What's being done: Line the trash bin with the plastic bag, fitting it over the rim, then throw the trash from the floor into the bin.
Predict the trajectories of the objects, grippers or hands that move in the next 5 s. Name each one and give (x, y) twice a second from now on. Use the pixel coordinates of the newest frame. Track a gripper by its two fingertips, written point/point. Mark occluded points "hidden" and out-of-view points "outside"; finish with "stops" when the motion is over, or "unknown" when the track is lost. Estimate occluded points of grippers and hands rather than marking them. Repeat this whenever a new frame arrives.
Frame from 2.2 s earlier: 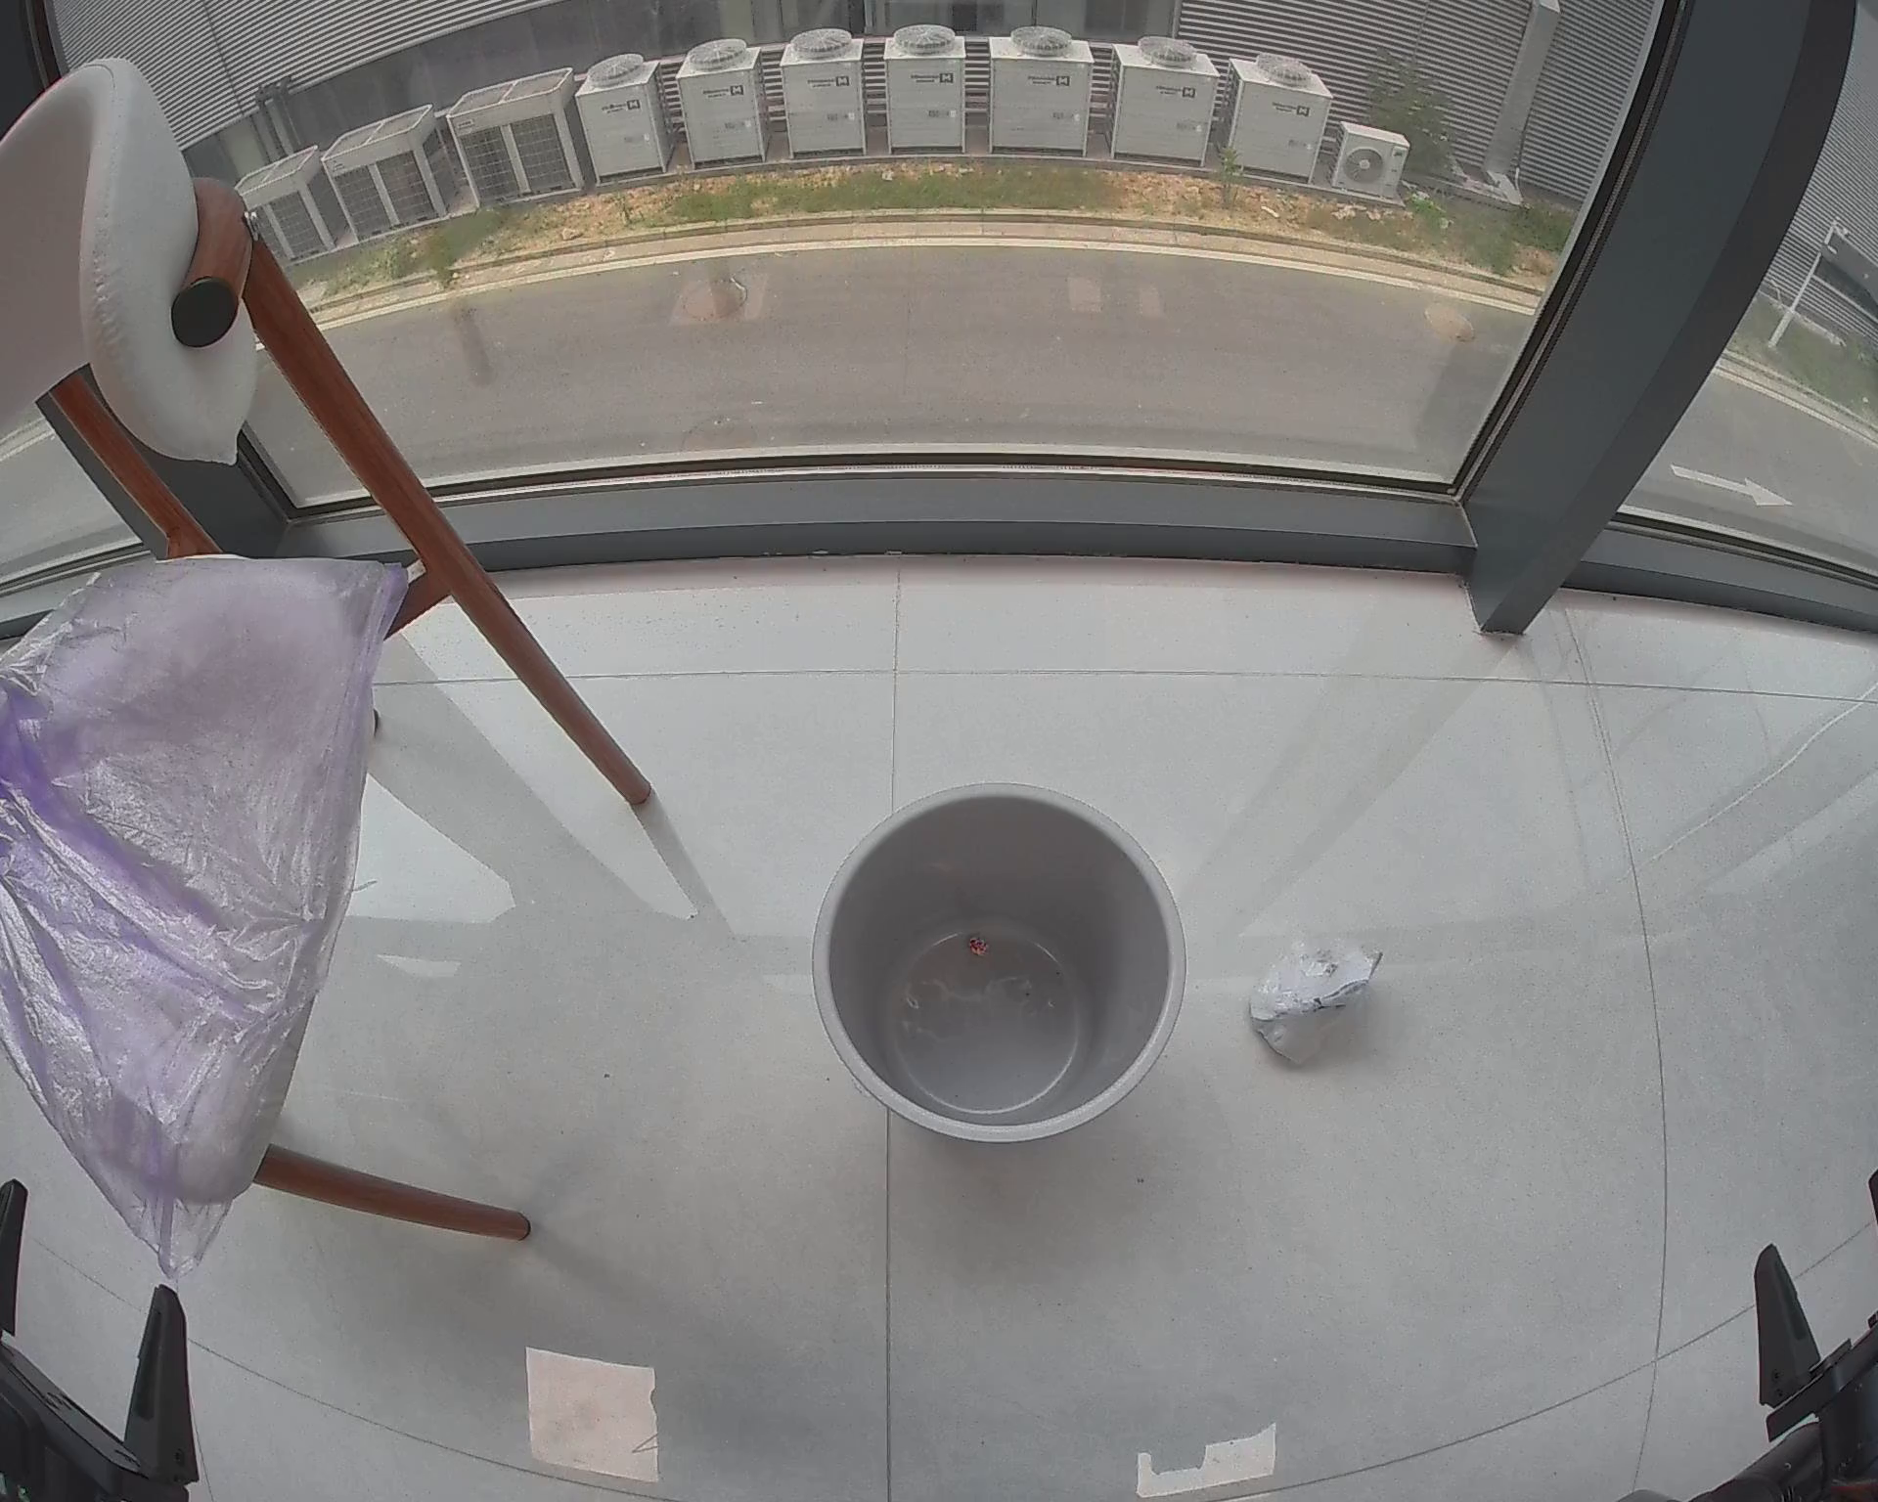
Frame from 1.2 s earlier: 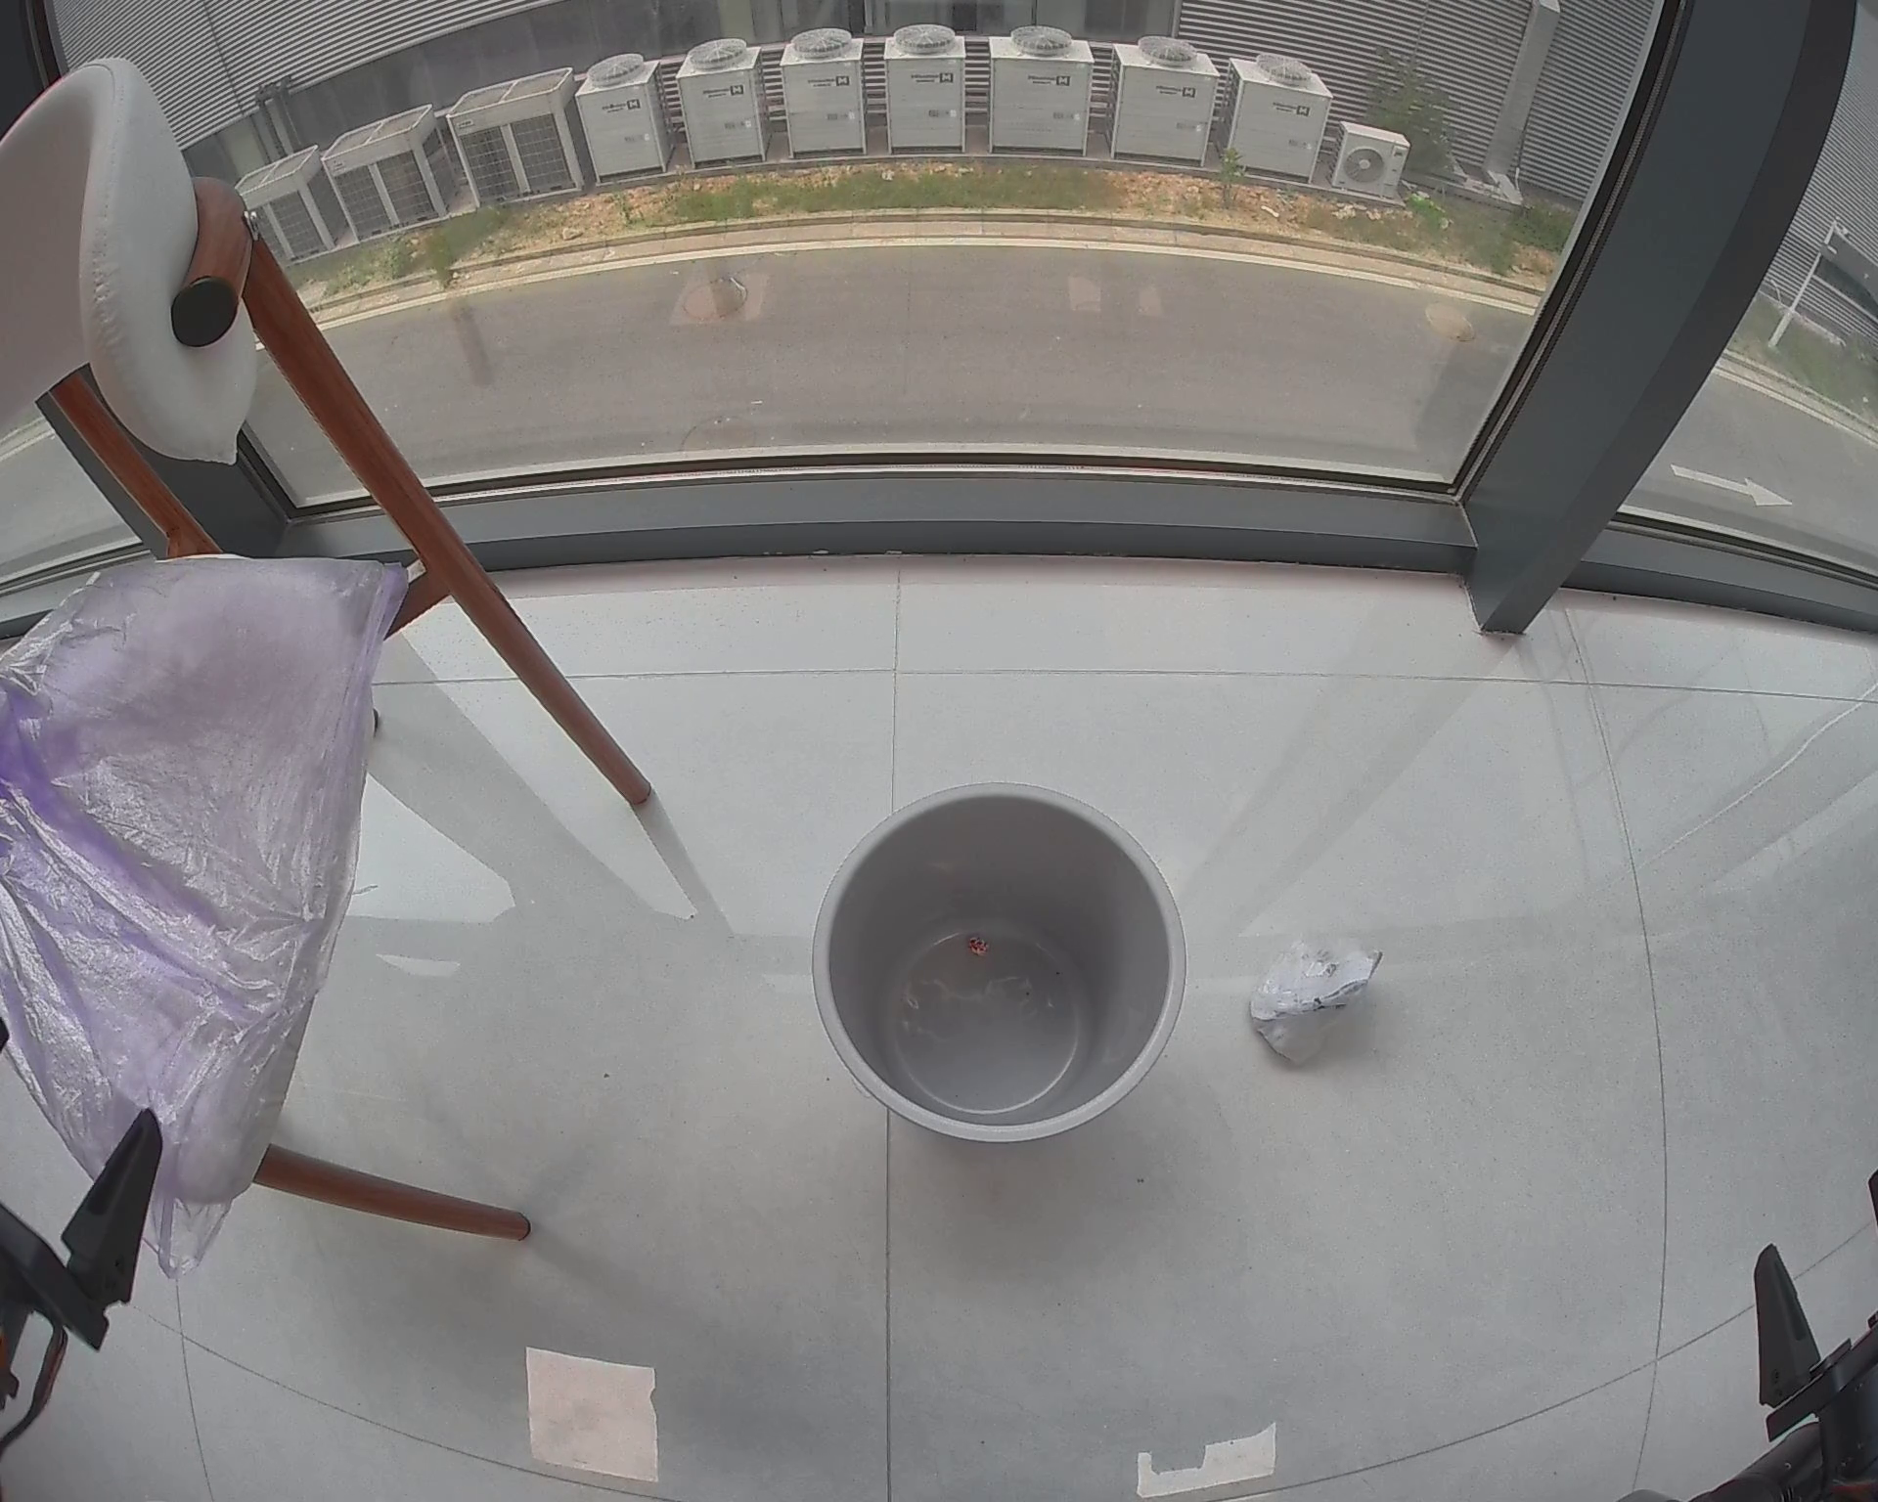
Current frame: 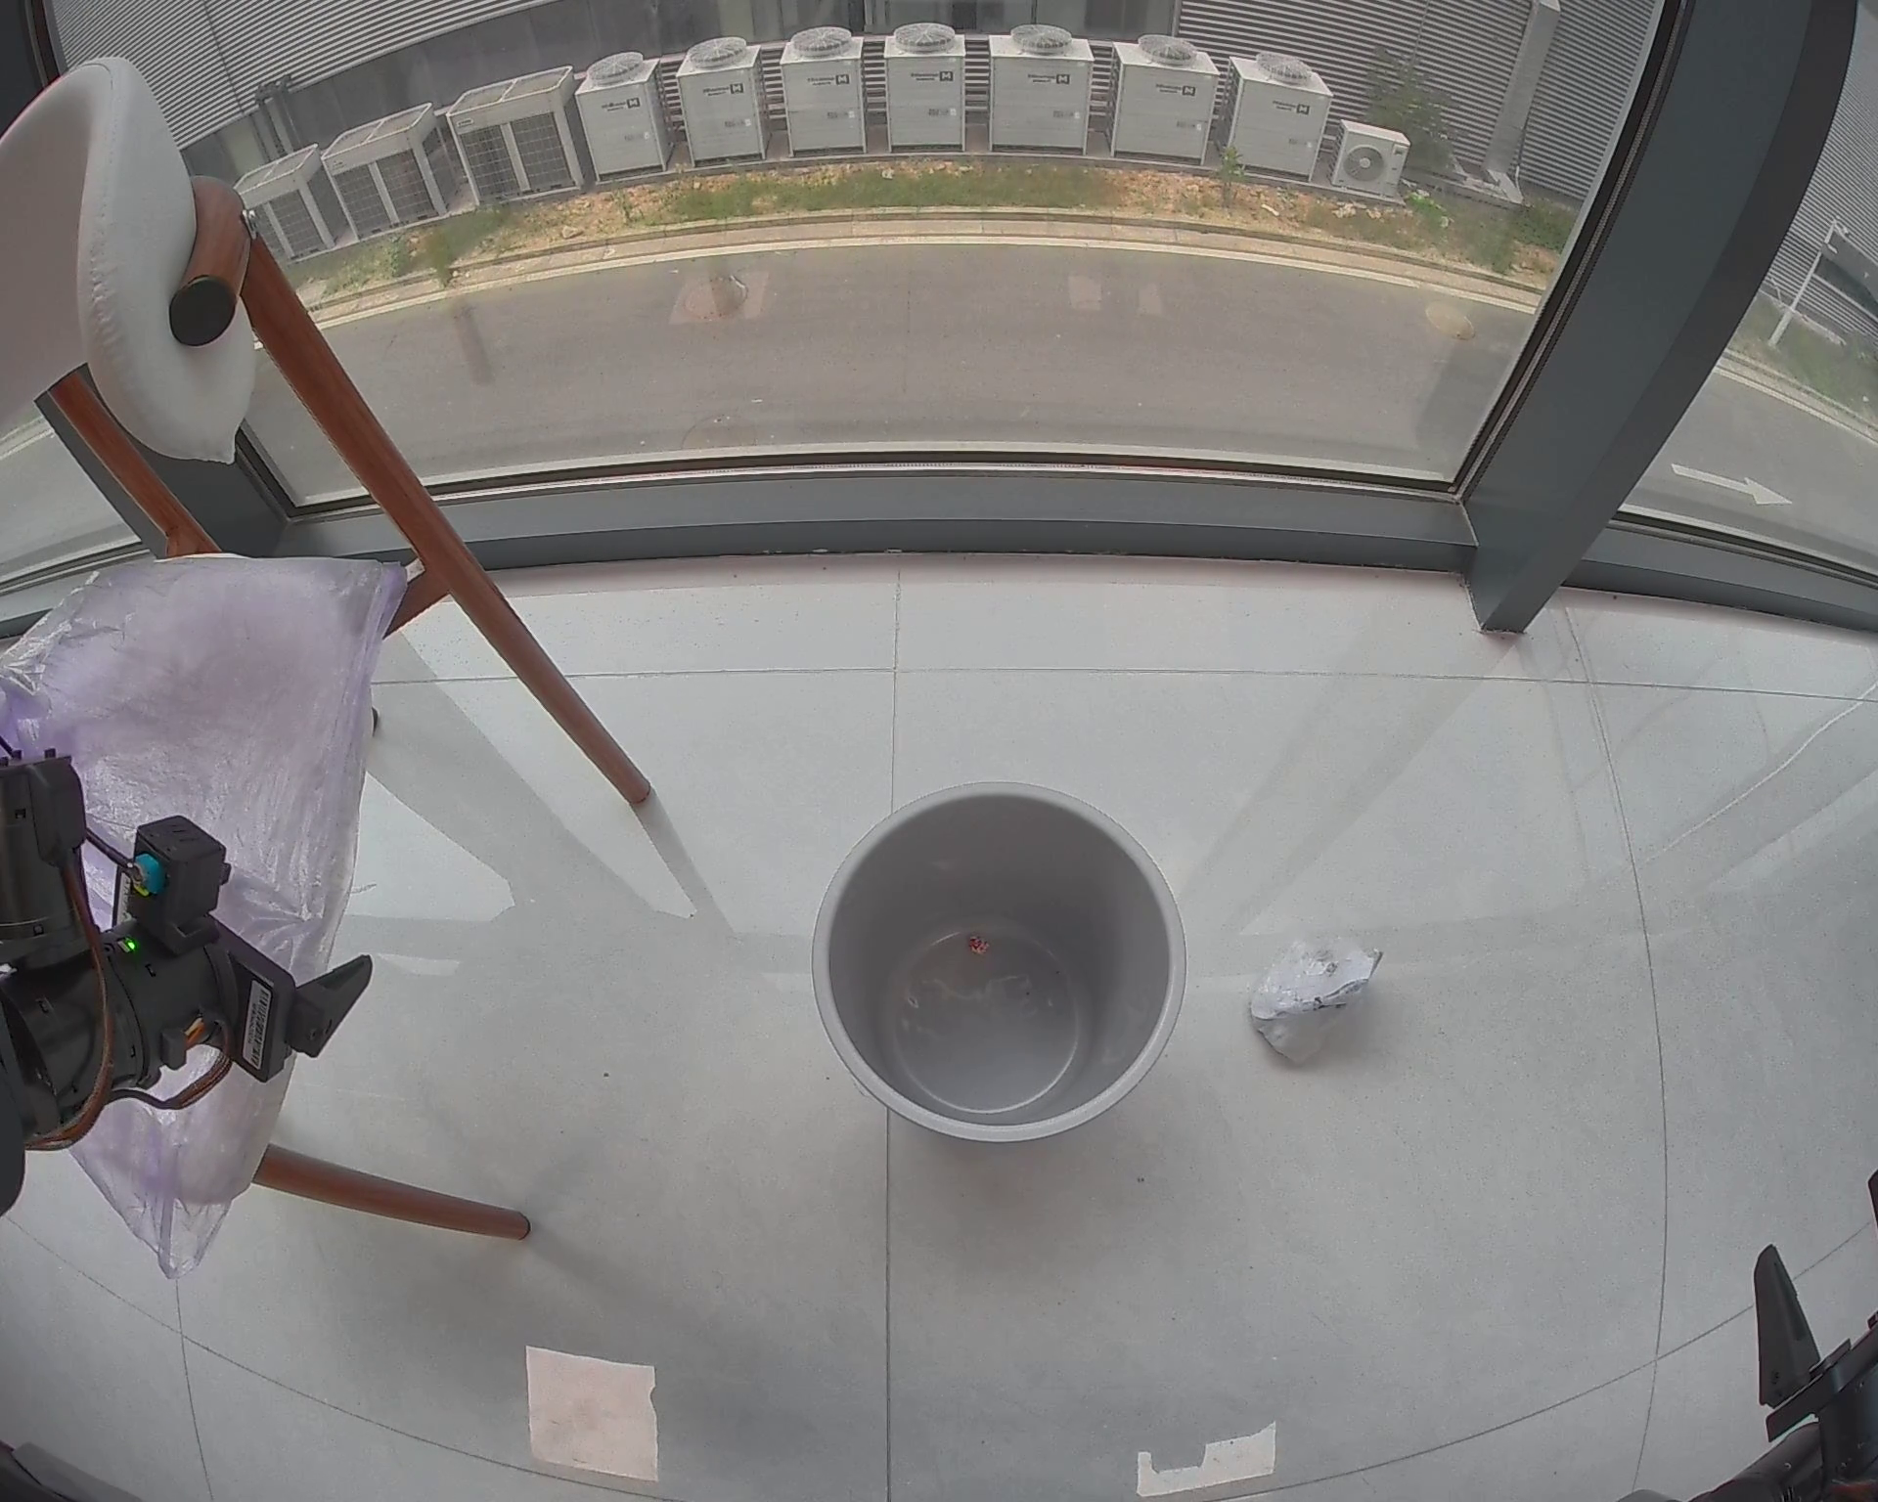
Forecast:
purple plastic bag: (176, 865) (176, 865) (178, 872) (205, 874) (404, 874) (646, 874) (904, 909) (1027, 942) (1021, 915) (1006, 884) (1021, 907)
robot's left gripper: (229, 872)/(360, 964) (226, 855)/(352, 942) (269, 891)/(282, 899) (276, 944)/(285, 951) (484, 918)/(492, 924) (798, 884)/(807, 891) (1086, 911)/(1100, 918) (1101, 851)/(1114, 856) (900, 793)/(910, 798) (895, 725)/(906, 728) (889, 770)/(900, 773)

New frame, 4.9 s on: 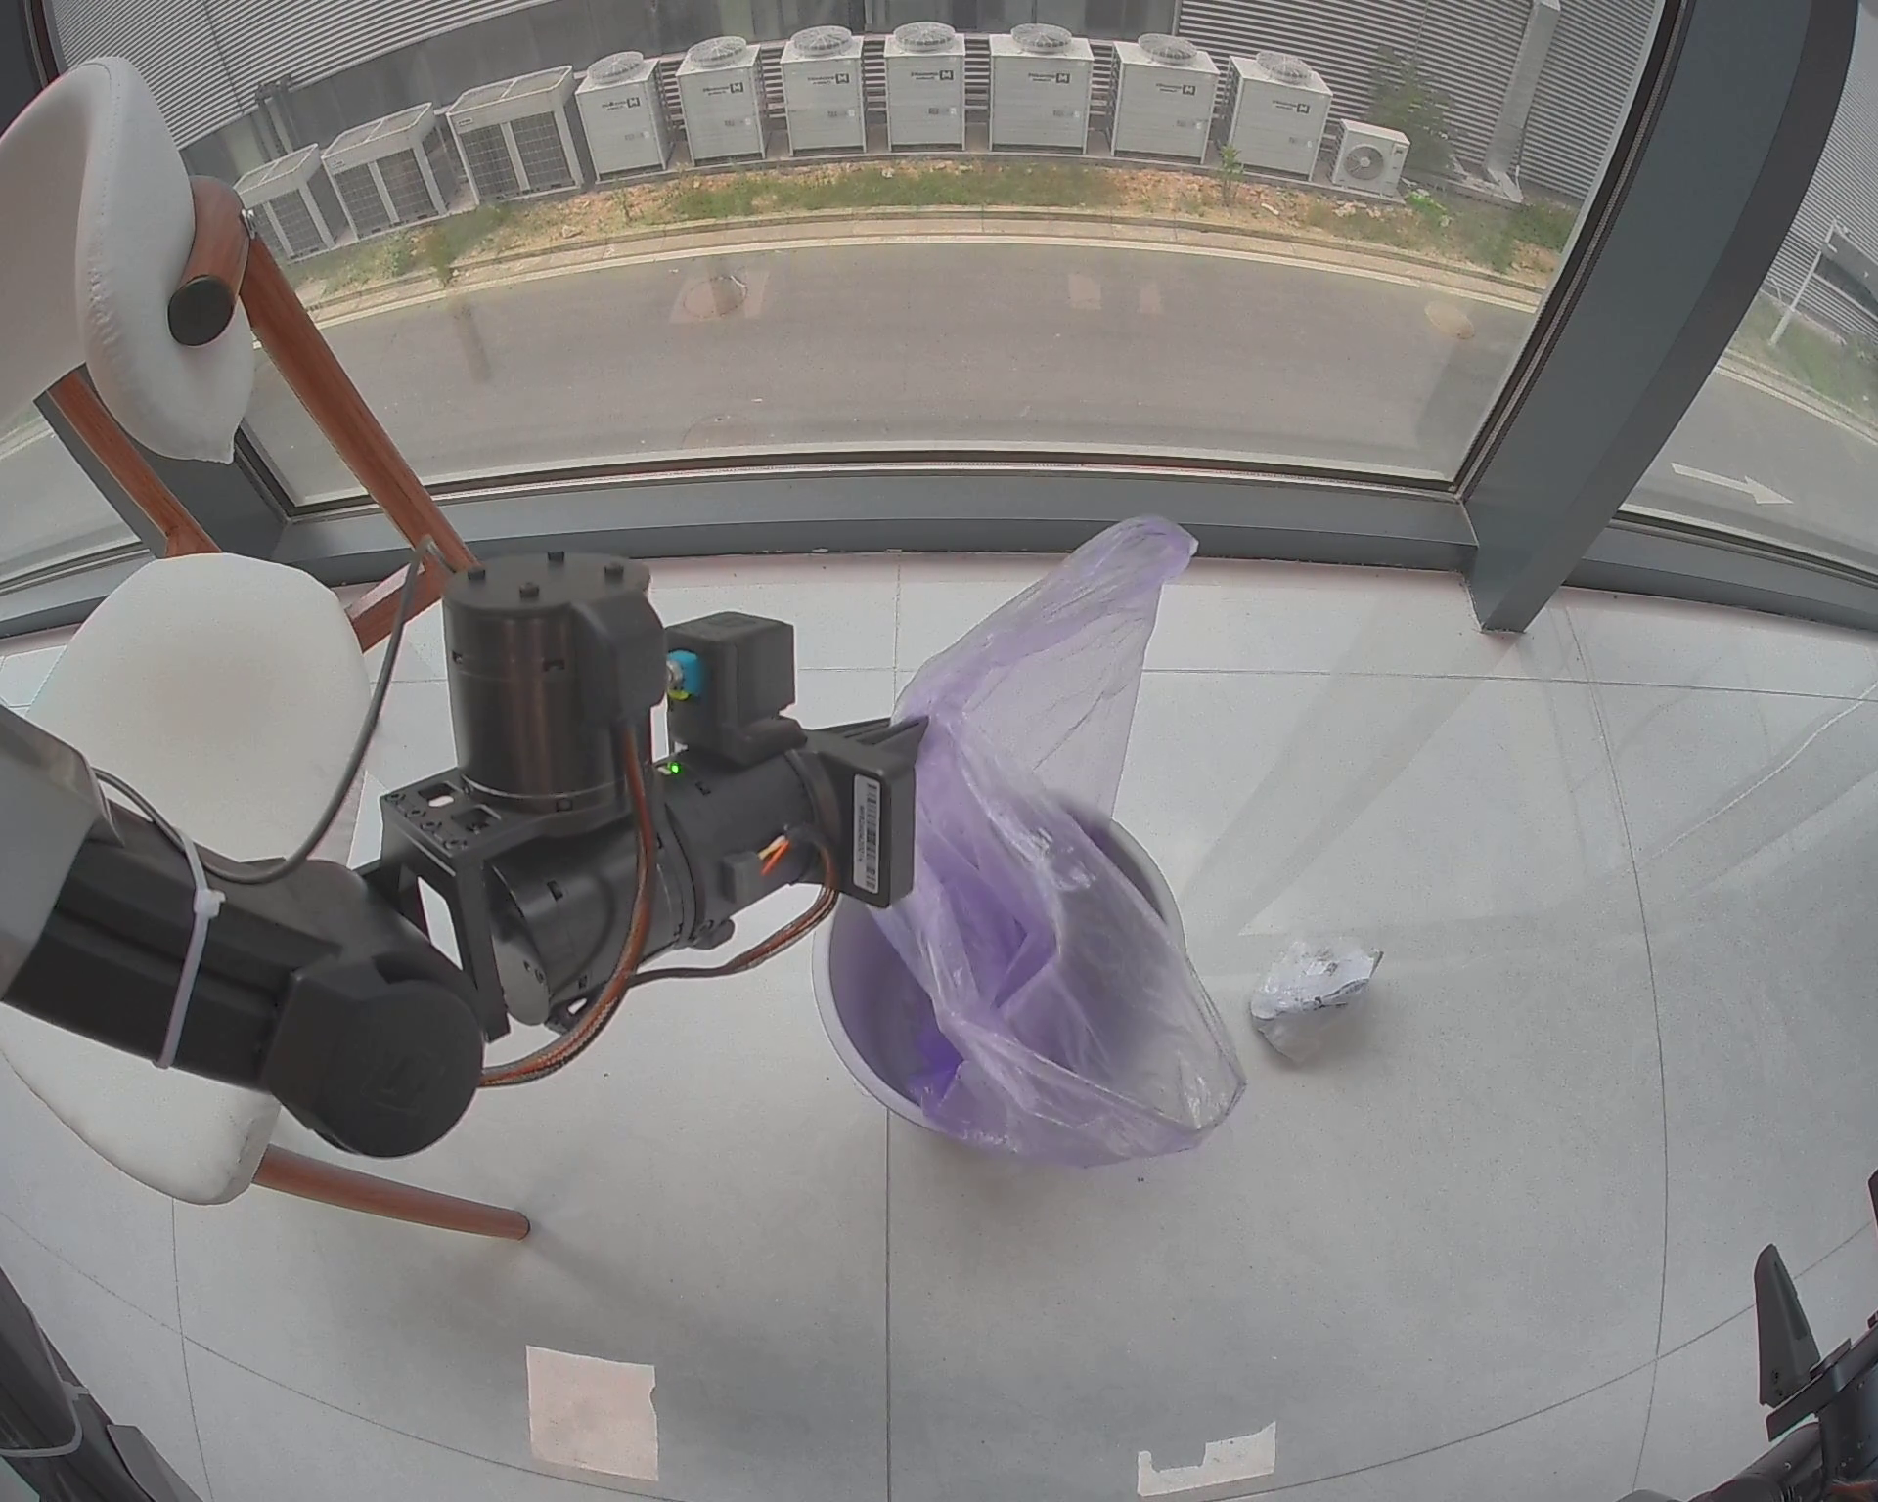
purple plastic bag: (1042, 901) (939, 933) (944, 951) (966, 956) (964, 957) (970, 960) (980, 965) (987, 965) (993, 965) stops
robot's left gripper: (909, 730)/(920, 733) (820, 887)/(830, 893) (890, 921)/(900, 927) (941, 935)/(951, 942) (944, 935)/(953, 941) (967, 955)/(977, 961) (982, 973)/(992, 979) (996, 986)/(1005, 993) (1005, 980)/(1014, 986) (1014, 972)/(1023, 979) (957, 908)/(1085, 987)
robot's right gripper: (1770, 1254)/(1874, 1185) (1769, 1255)/(1873, 1186) (1767, 1257)/(1871, 1186) (1796, 1222)/outside (1707, 1095)/(1760, 1068) (1360, 942)/(1447, 996) (1164, 818)/(1274, 885) (1106, 707)/(1220, 781) (1070, 753)/(1189, 819) (1104, 811)/(1111, 815) (1109, 812)/(1116, 816)

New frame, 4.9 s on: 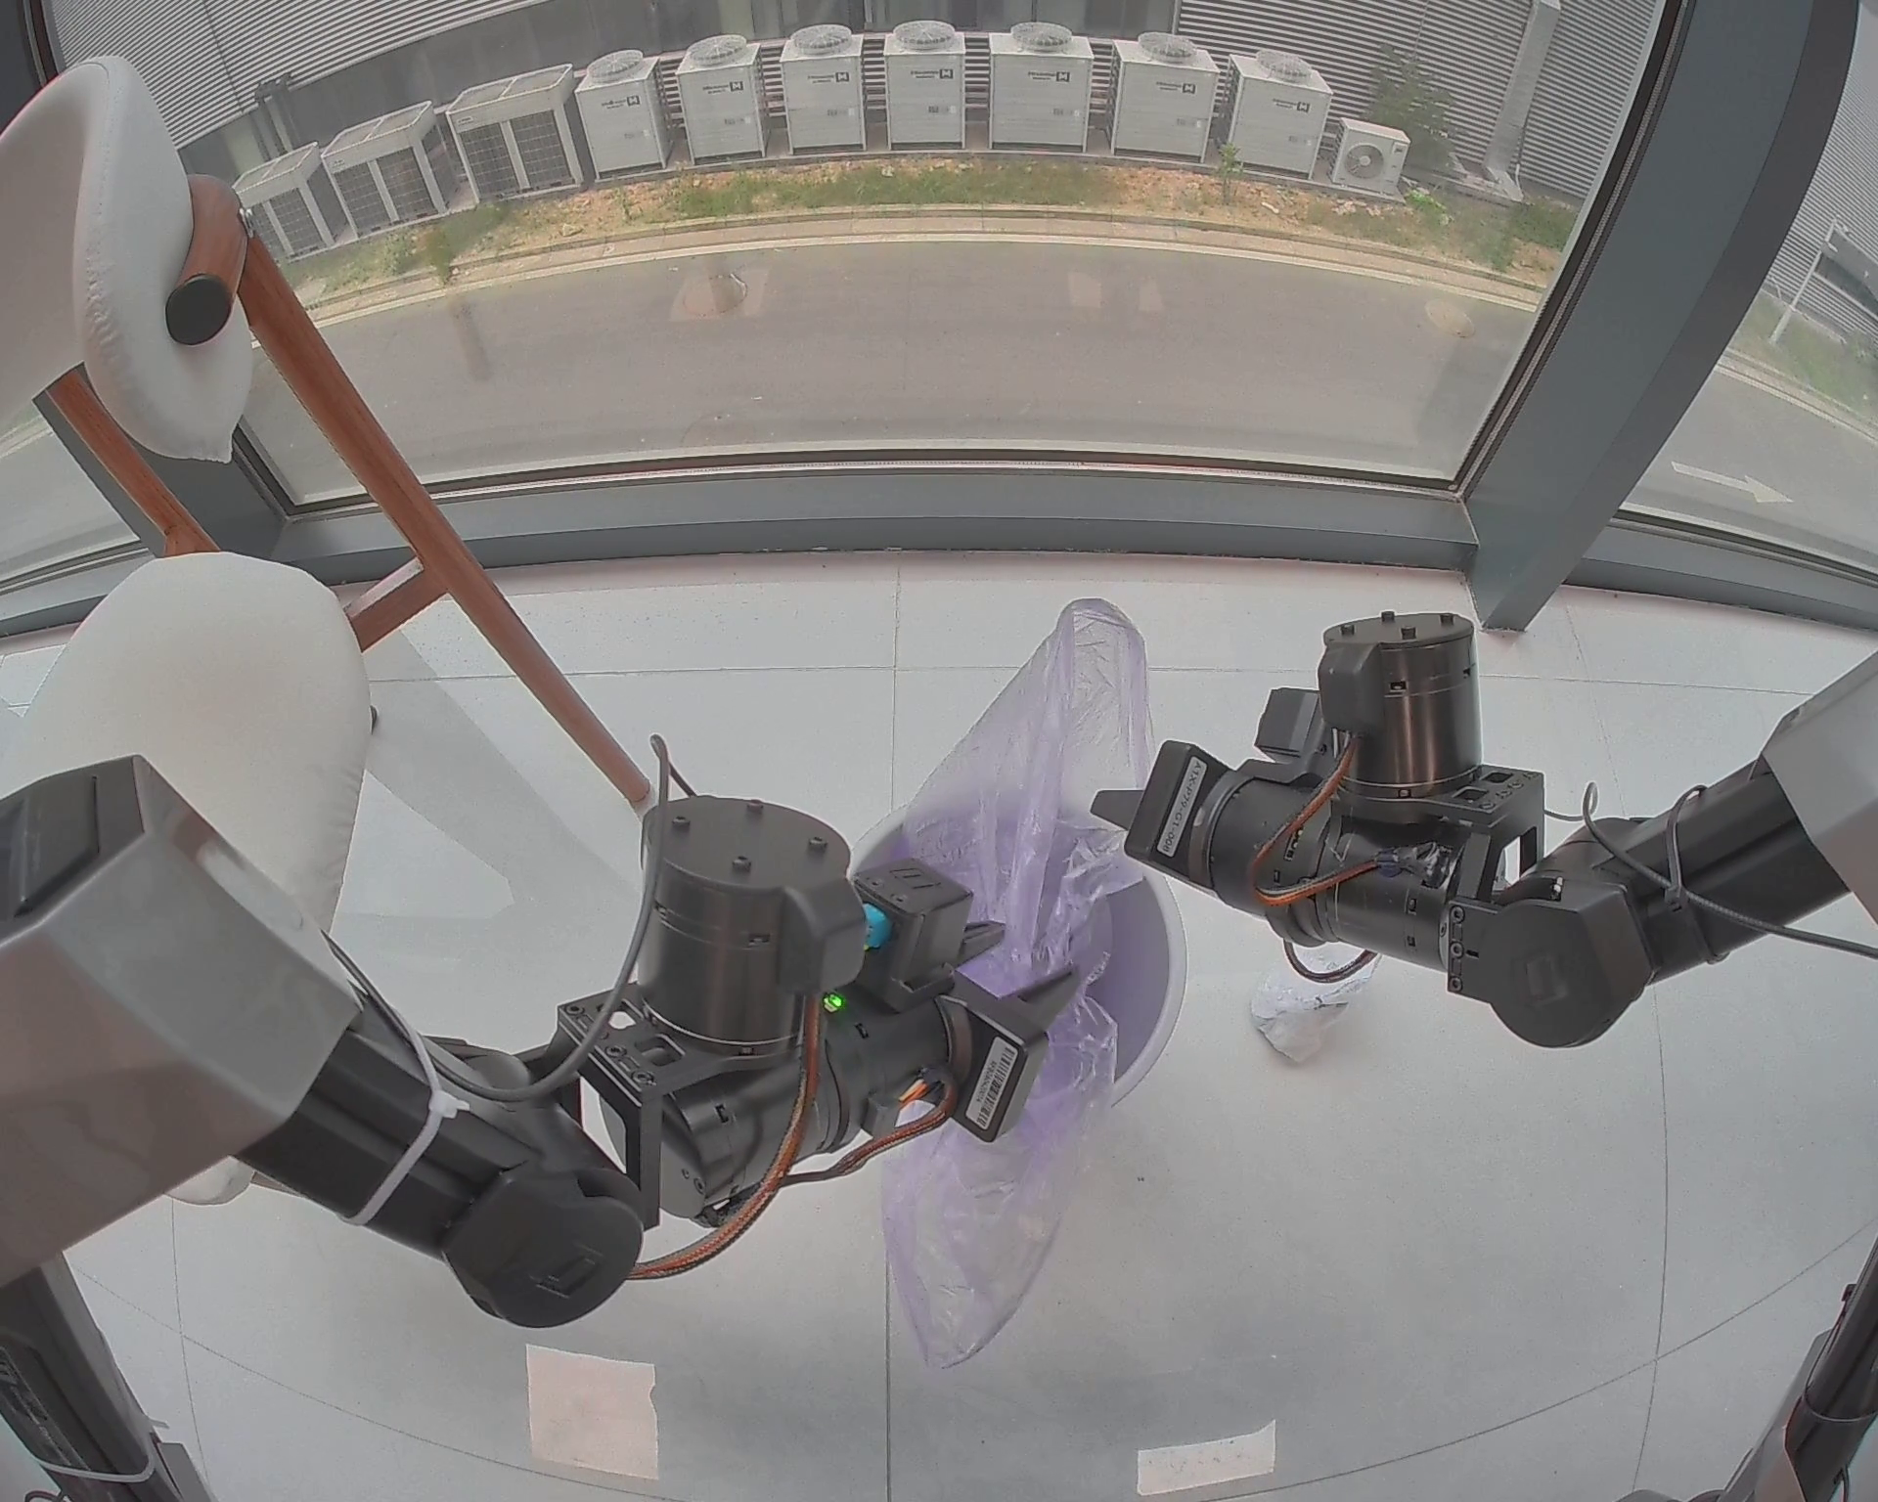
purple plastic bag: (1006, 962) (1012, 962) (1017, 962) (1020, 954) (1023, 941) (1021, 976) (1017, 1022) (1019, 1060) (1026, 1071) (1018, 1030) (1010, 989)
robot's left gripper: (999, 931)/(1065, 973) (860, 917)/(1018, 1013) (832, 995)/(979, 1100) (883, 981)/(890, 986) (843, 930)/(851, 932) (813, 985)/(821, 986) (796, 1042)/(804, 1043) (811, 1073)/(818, 1074) (785, 1099)/(793, 1100) (795, 1036)/(803, 1037) (797, 939)/(804, 939)
robot's right gripper: (1105, 811)/(1113, 815) (1116, 808)/(1124, 812) (1124, 801)/(1131, 805) (1170, 801)/(1177, 804) (1243, 927)/(1249, 927) (1254, 1036)/(1260, 1035) (1255, 1068)/(1261, 1067) (1276, 1098)/(1282, 1097) (1272, 1076)/(1278, 1075) (1253, 1002)/(1259, 1002) (1243, 929)/(1249, 929)

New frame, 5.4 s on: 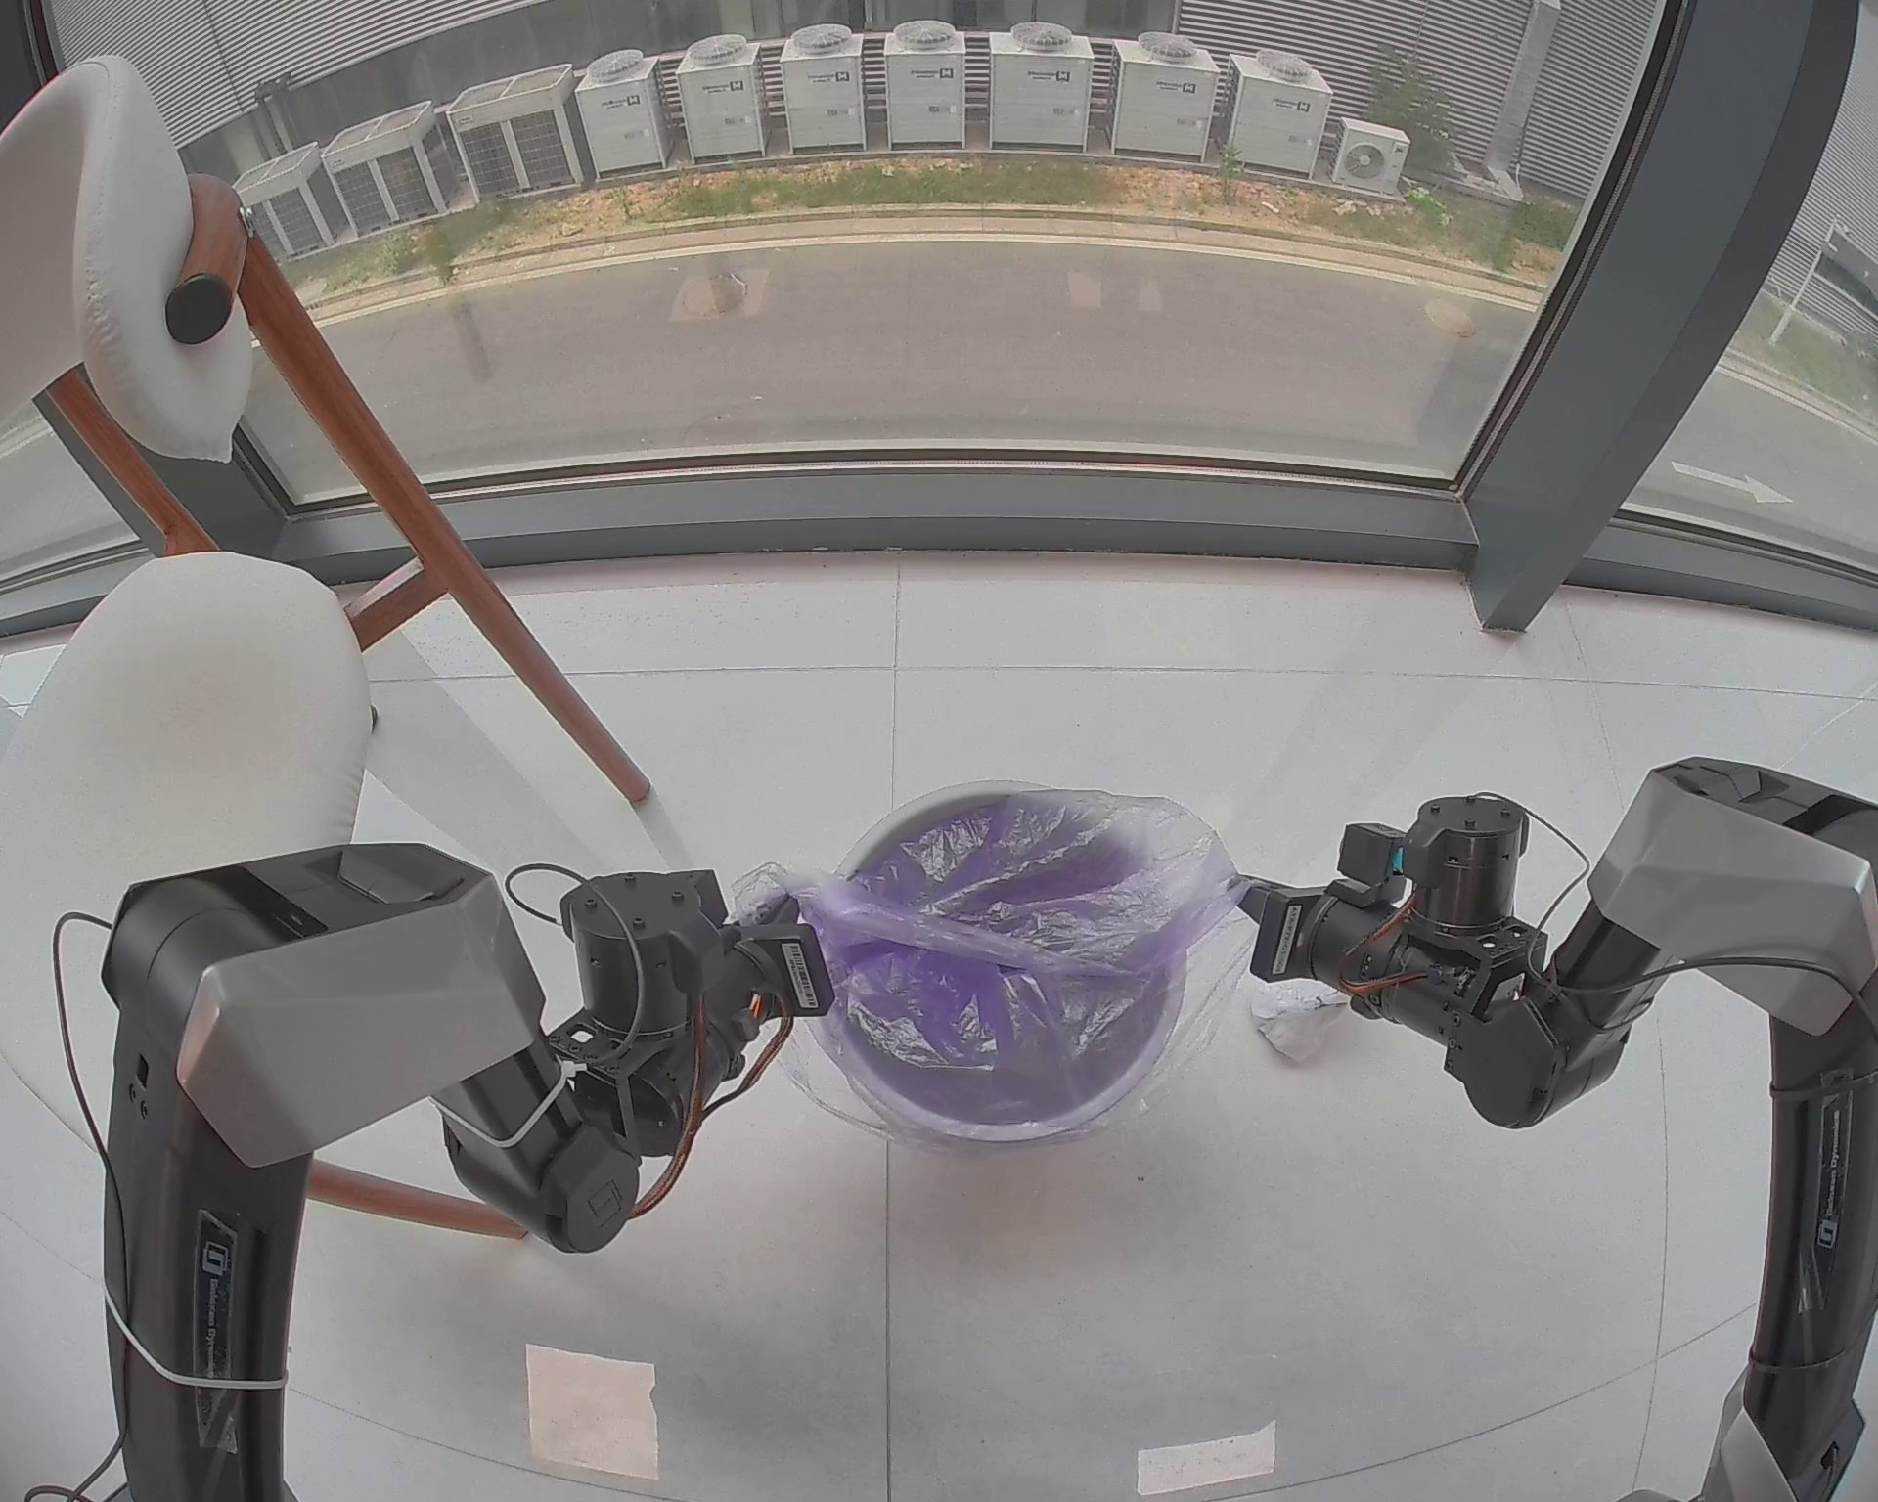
purple plastic bag: (1004, 956) (1008, 970) (1012, 984) (1013, 987) (1000, 952) (998, 937) stops
robot's left gripper: (783, 902)/(790, 901) (791, 868)/(798, 868) (831, 927)/(839, 927) (819, 909)/(827, 909) (807, 838)/(814, 838) (817, 775)/(824, 773) (816, 747)/(822, 745) (802, 800)/(808, 797) (783, 822)/(788, 818) stops
robot's right gripper: (1237, 892)/(1243, 891) (1202, 904)/(1292, 887) (1193, 1026)/(1282, 921) (1185, 908)/(1228, 865) (1192, 822)/(1198, 819) (1202, 769)/(1207, 767) (1200, 737)/(1205, 735) (1205, 764)/(1210, 763) (1202, 799)/(1207, 798) (1188, 791)/(1193, 791) (1196, 803)/(1200, 806)

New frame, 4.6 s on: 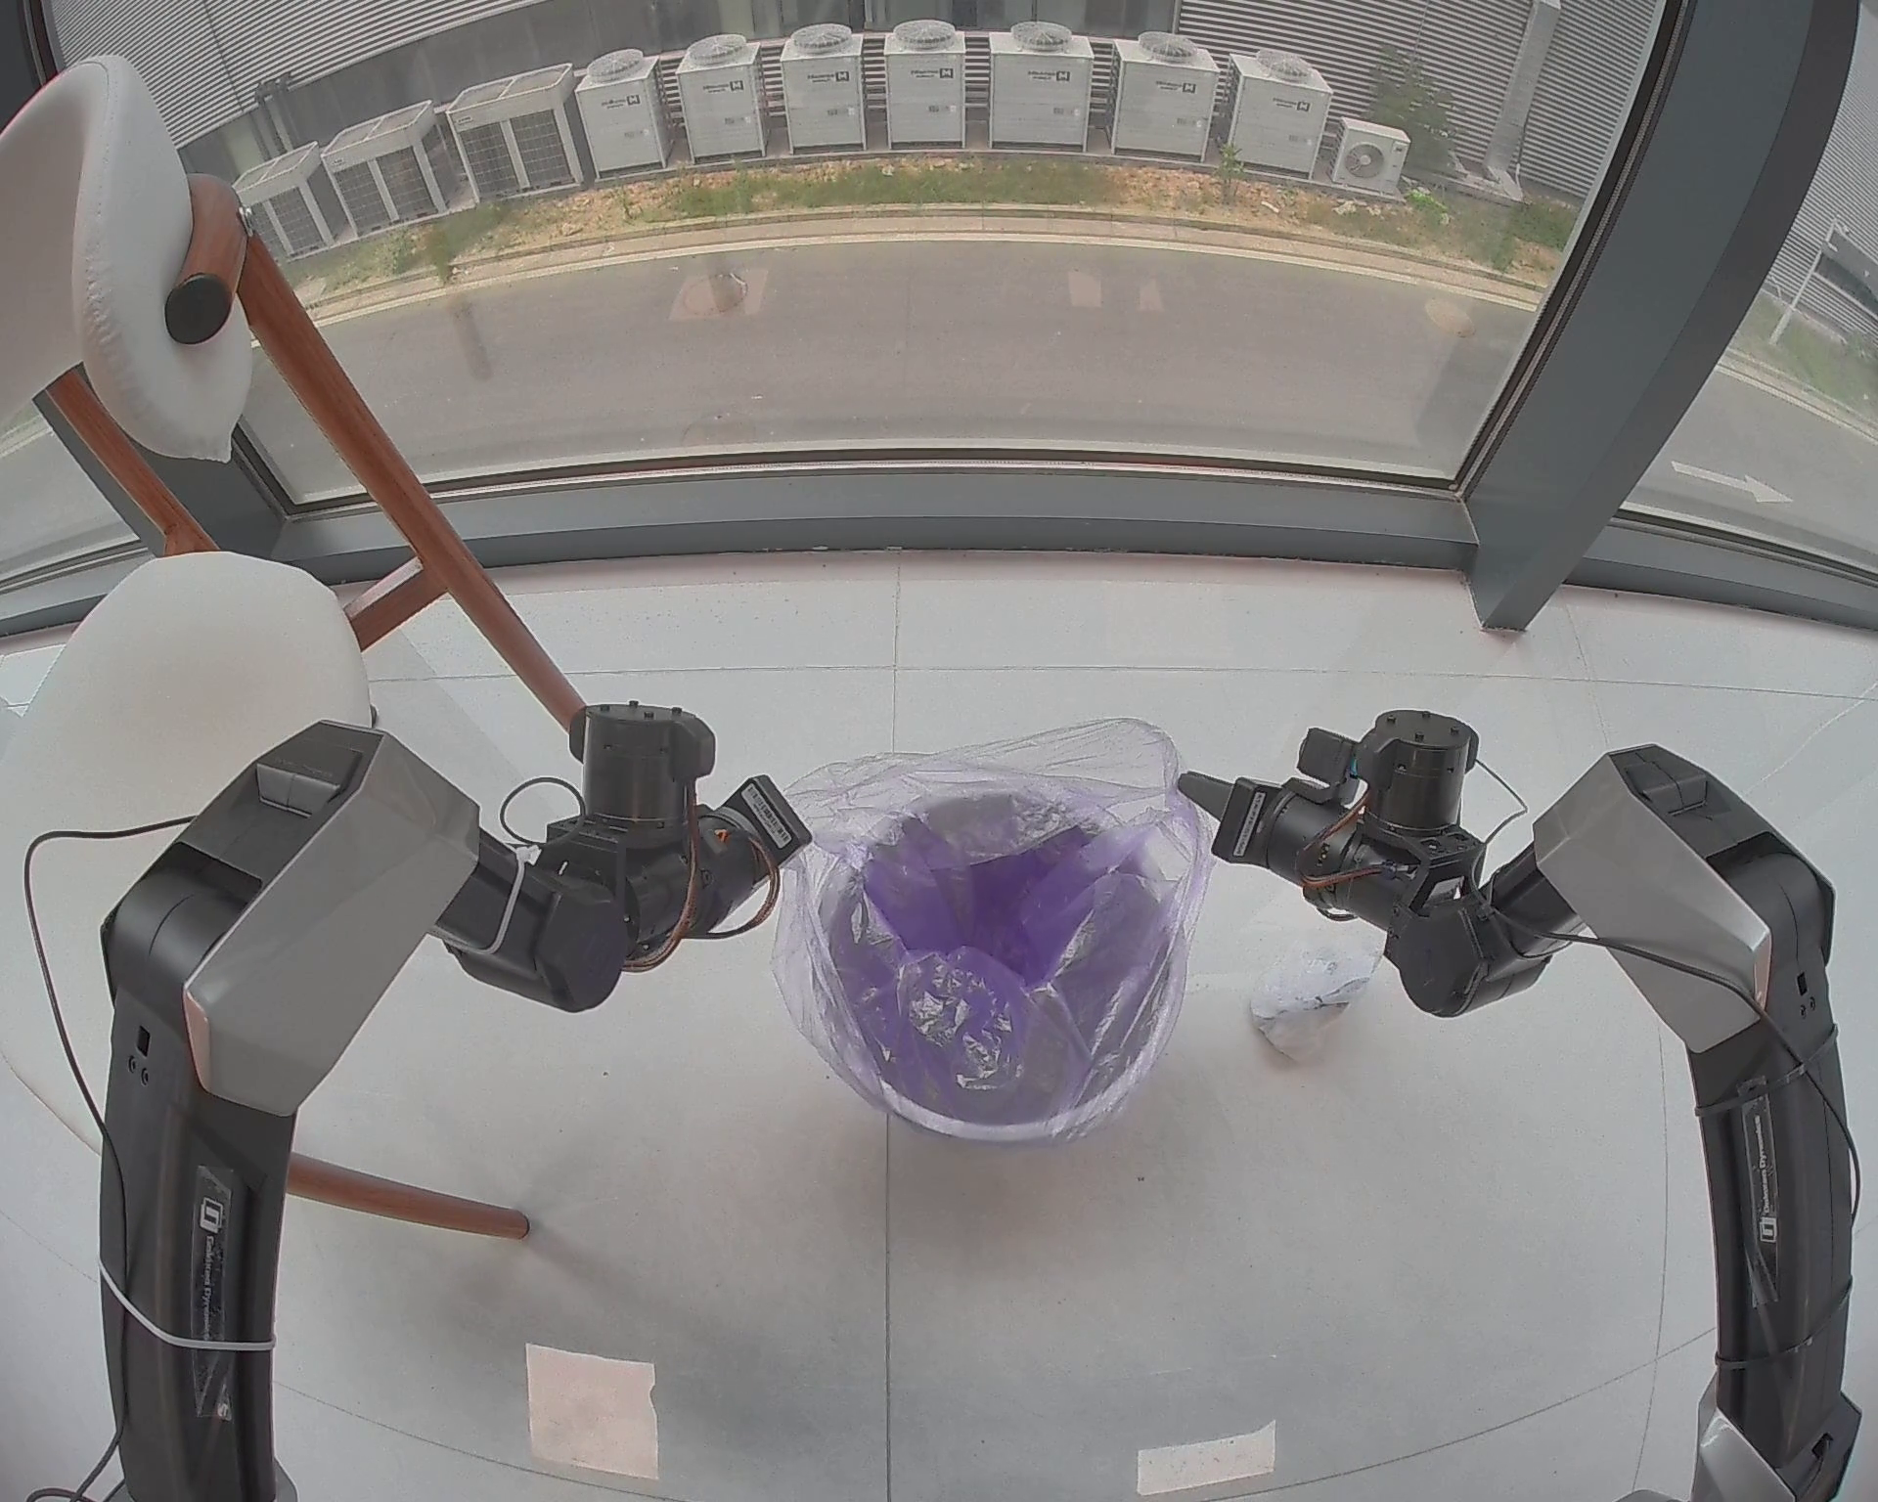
purple plastic bag: (998, 924) (998, 927) (1000, 950) (1002, 969) (1004, 985) (1006, 996) (1006, 987) (1006, 979) (1009, 974) stops
robot's left gripper: (789, 835)/(793, 831) (787, 826)/(791, 821) (792, 858)/(796, 853) (769, 923)/(773, 918) (761, 906)/(766, 901) (727, 923)/(799, 843) (686, 986)/(770, 888) (757, 1016)/(846, 917) (777, 1009)/(781, 1004) (781, 998)/(785, 992) (764, 1014)/(839, 923)
robot's right gripper: (1188, 788)/(1193, 789) (1199, 806)/(1204, 808) (1209, 854)/(1213, 856) (1225, 911)/(1230, 912) (1244, 909)/(1261, 914) (1227, 849)/(1306, 880) (1251, 897)/(1326, 934) (1218, 945)/(1299, 973) (1209, 960)/(1290, 986) (1197, 992)/(1280, 1015) (1201, 991)/(1285, 1014)

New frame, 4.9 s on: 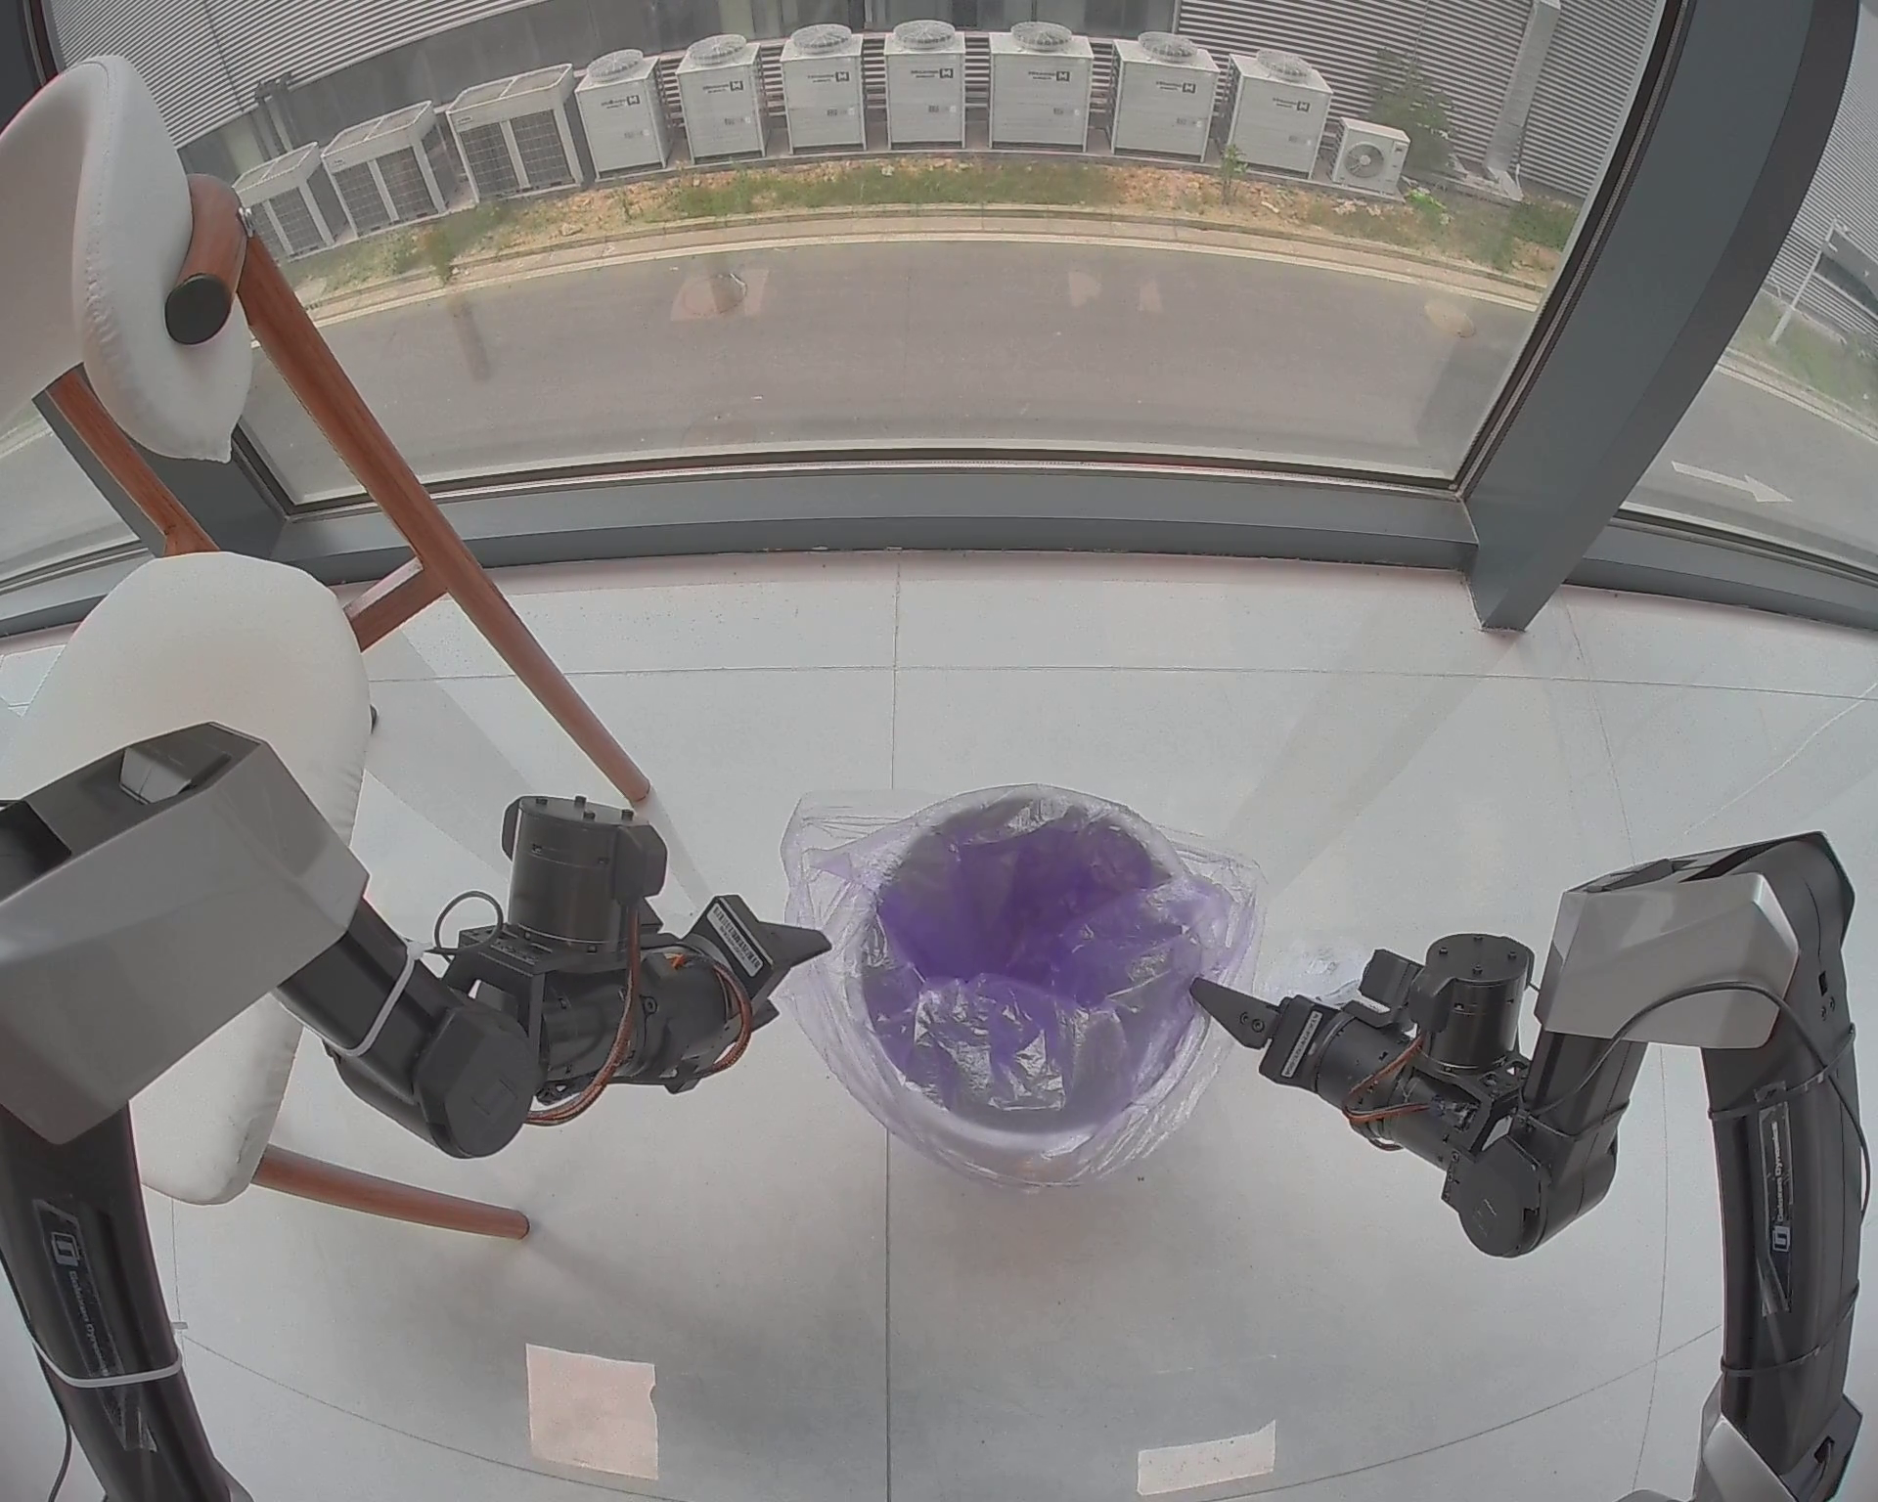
gray trash bin: (1021, 971) (1012, 971) (1009, 968) (1009, 971) (1012, 968) (1016, 985) (1019, 1002) (1021, 1016) stops
robot's left gripper: (774, 1005)/(824, 945) (797, 976)/(836, 930) (785, 1024)/(790, 1019) (791, 1037)/(796, 1032) (806, 1040)/(811, 1034) (807, 1039)/(811, 1034) (814, 1032)/(819, 1027) stops
robot's right gripper: (1201, 992)/(1285, 1016) (1189, 994)/(1274, 1016) (1200, 970)/(1286, 994) (1204, 985)/(1282, 1025) (1201, 965)/(1272, 1016) (1208, 964)/(1220, 973) (1165, 980)/(1194, 990) (1154, 952)/(1243, 985) (1147, 986)/(1235, 1020) (1106, 1002)/(1196, 1035) (1144, 985)/(1150, 987)

